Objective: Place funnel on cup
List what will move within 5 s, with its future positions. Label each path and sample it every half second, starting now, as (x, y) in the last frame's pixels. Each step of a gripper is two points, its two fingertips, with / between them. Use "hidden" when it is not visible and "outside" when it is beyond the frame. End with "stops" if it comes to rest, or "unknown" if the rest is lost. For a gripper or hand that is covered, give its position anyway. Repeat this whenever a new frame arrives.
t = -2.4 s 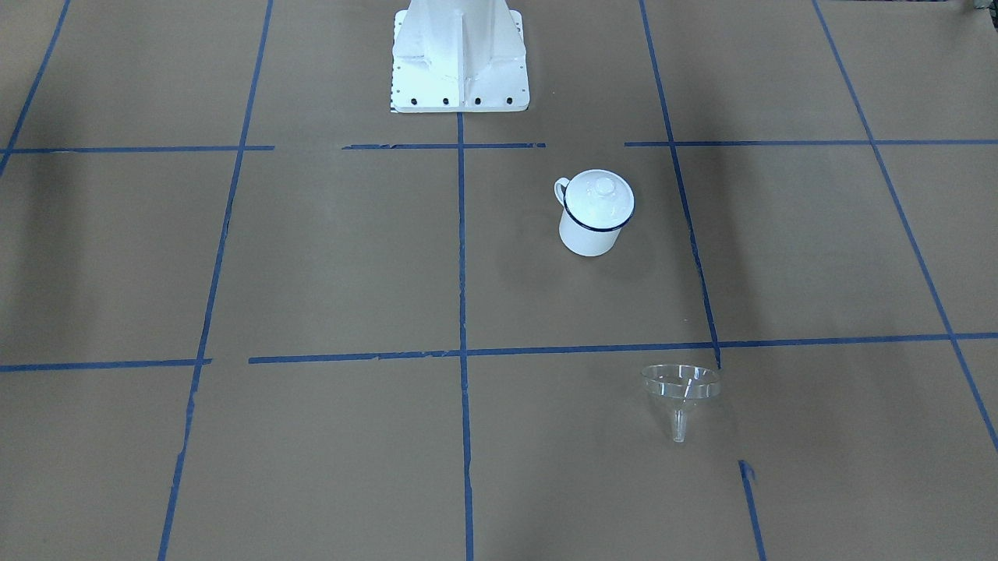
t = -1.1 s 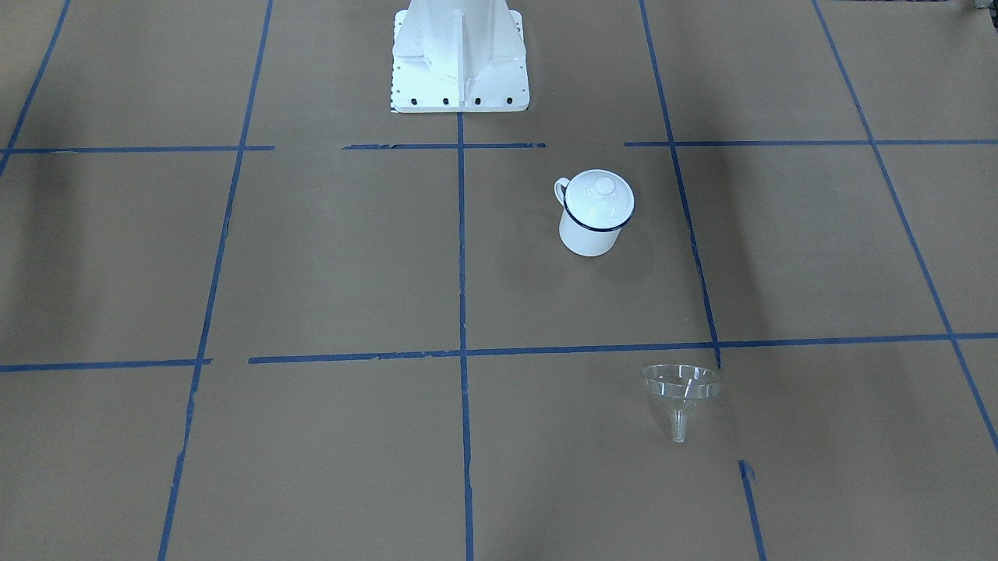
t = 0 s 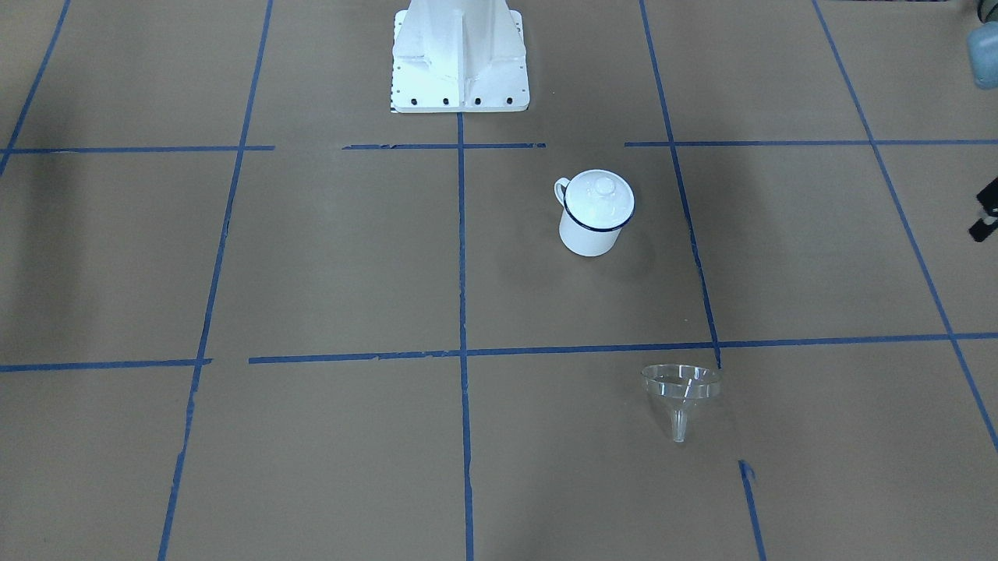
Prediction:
white cup lid: (599, 198) (599, 198) (599, 198) (599, 198) (599, 198) (599, 198) (599, 198) (599, 198) (608, 194) (619, 189) (643, 173)
robot's left gripper: outside/(975, 238) (830, 255)/(774, 259) (695, 215)/(638, 223) (648, 194)/(598, 205) (632, 177)/(588, 185) (627, 179)/(586, 186) (624, 186)/(584, 193) (621, 188)/(586, 194) (613, 187)/(593, 191) (644, 175)/(622, 177) (692, 154)/(671, 154)

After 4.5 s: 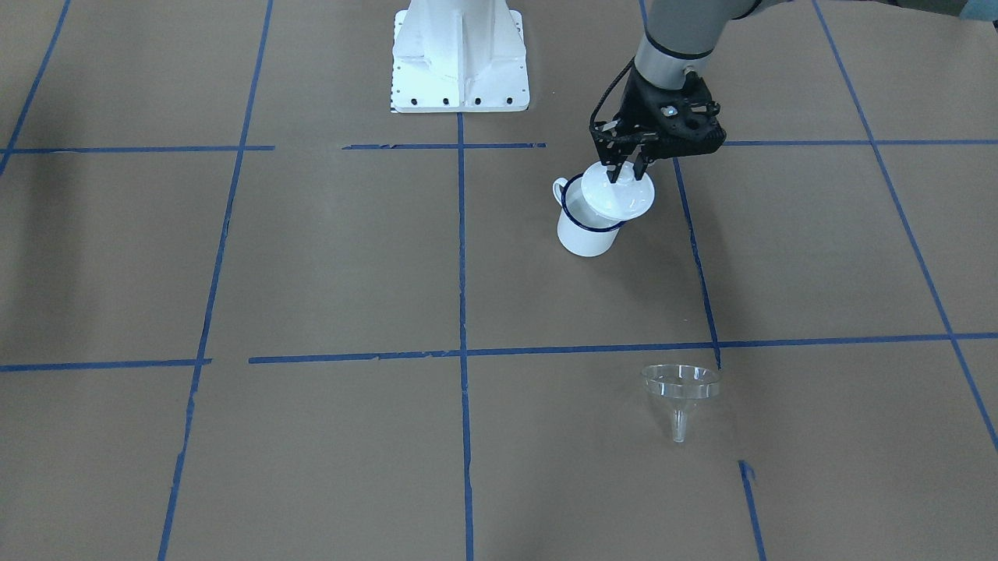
white cup lid: (618, 190) (641, 174) (658, 165) (656, 175) (654, 185) stops
robot's left gripper: (638, 177)/(616, 179) (691, 155)/(670, 155) (672, 155)/(653, 157) (670, 178)/(653, 179) (672, 182)/(649, 185) (687, 180)/(643, 184) (722, 218)/(680, 234) (690, 298)/(684, 326) (688, 367)/(696, 399) (692, 384)/(700, 412) (688, 392)/(692, 406)

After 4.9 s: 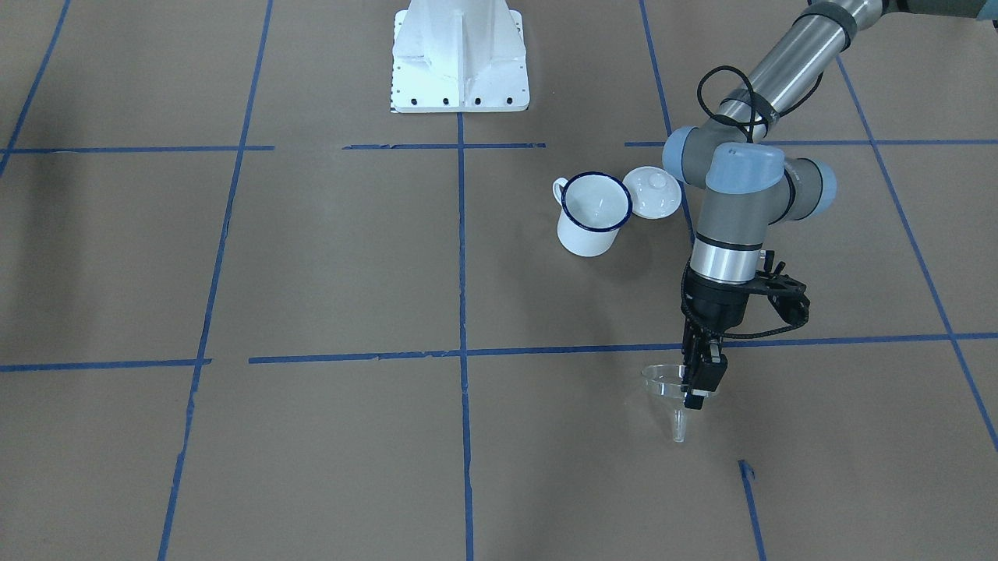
clear funnel: (681, 394) (670, 344) (659, 295) (647, 245) (634, 199) (621, 153) (612, 169) (604, 187) (600, 195) stops
robot's left gripper: (689, 390)/(694, 409) (681, 392)/(681, 393) (663, 342)/(663, 344) (635, 245)/(633, 247) (602, 165)/(600, 166) (585, 153)/(582, 154) (584, 174)/(582, 175) (576, 201)/(573, 202) (571, 208)/(569, 209) stops

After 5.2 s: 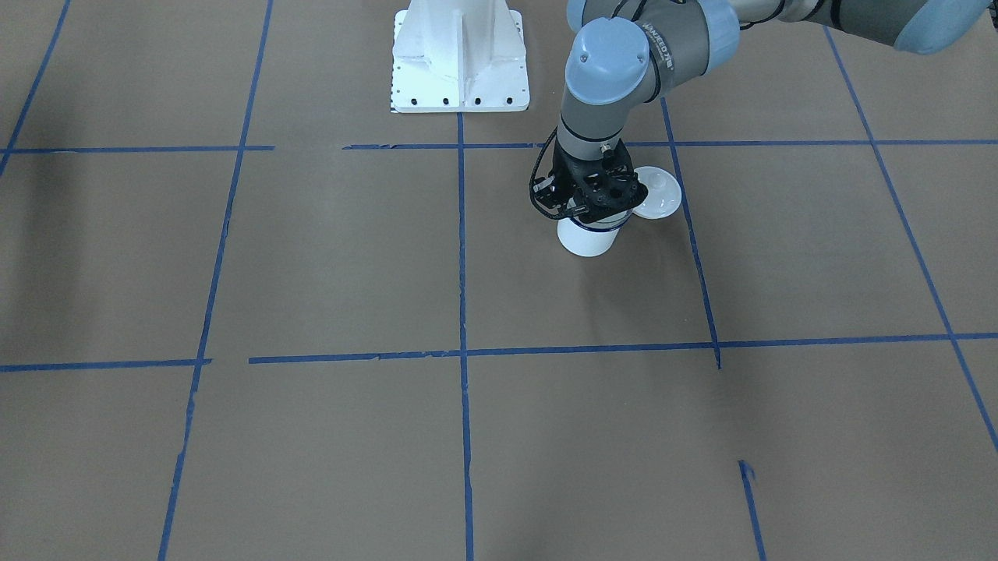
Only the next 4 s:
robot's left gripper: (575, 207)/(565, 210) (614, 203)/(564, 216) (774, 227)/(711, 228) outside/(961, 200) outside outside stops

